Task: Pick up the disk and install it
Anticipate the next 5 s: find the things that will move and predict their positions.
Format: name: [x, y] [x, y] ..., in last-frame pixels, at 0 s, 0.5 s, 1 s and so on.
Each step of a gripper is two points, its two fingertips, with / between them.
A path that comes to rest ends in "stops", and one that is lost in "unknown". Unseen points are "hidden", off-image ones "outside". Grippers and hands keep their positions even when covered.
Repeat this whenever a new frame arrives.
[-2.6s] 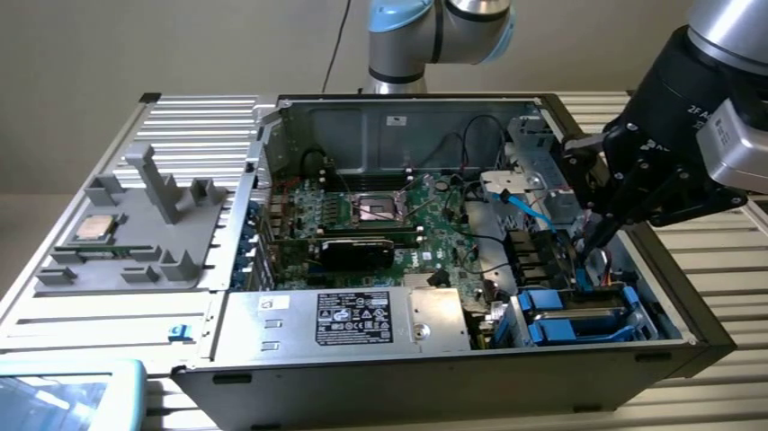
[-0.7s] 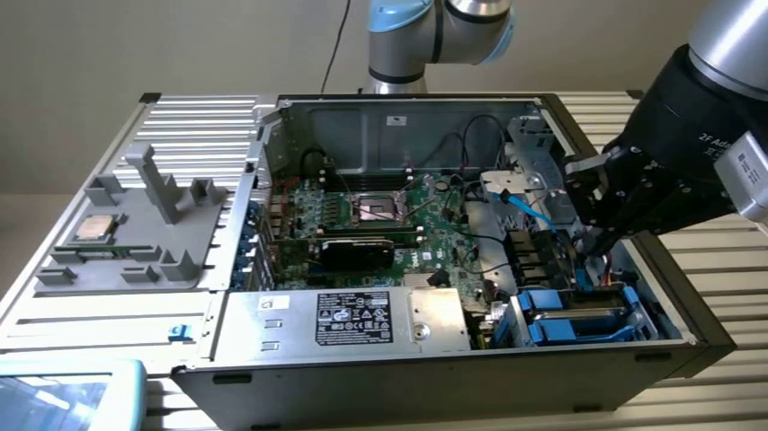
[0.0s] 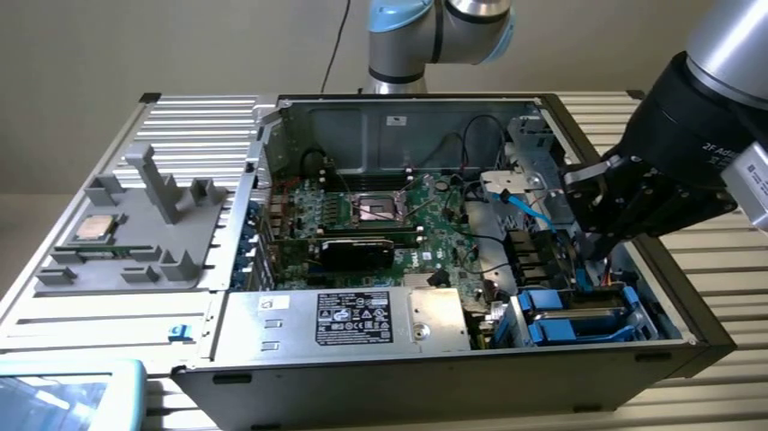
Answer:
gripper: [592, 248]/[592, 248] [592, 255]/[593, 255] [592, 261]/[593, 261] [592, 268]/[593, 268] [592, 270]/[593, 270] [594, 274]/[594, 274] [591, 279]/[592, 279] [589, 283]/[589, 283] [586, 286]/[587, 286] [586, 285]/[587, 285] [595, 281]/[595, 282]

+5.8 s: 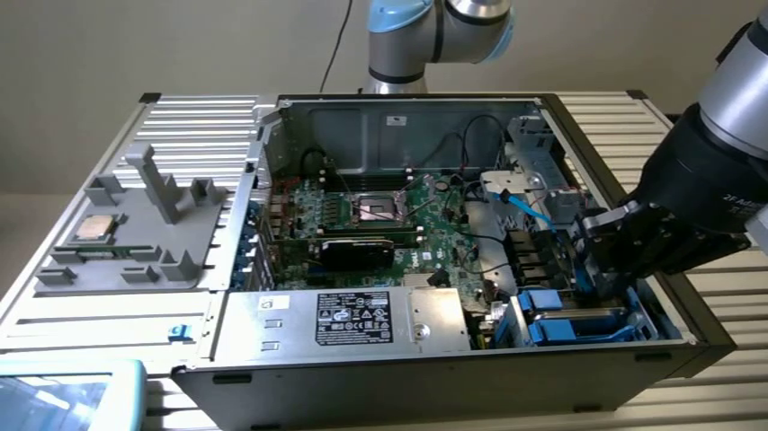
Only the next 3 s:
gripper: [609, 285]/[609, 285] [610, 286]/[610, 286] [608, 288]/[609, 288] [607, 289]/[608, 289] [614, 281]/[614, 281] [617, 260]/[618, 260] [614, 245]/[615, 245]

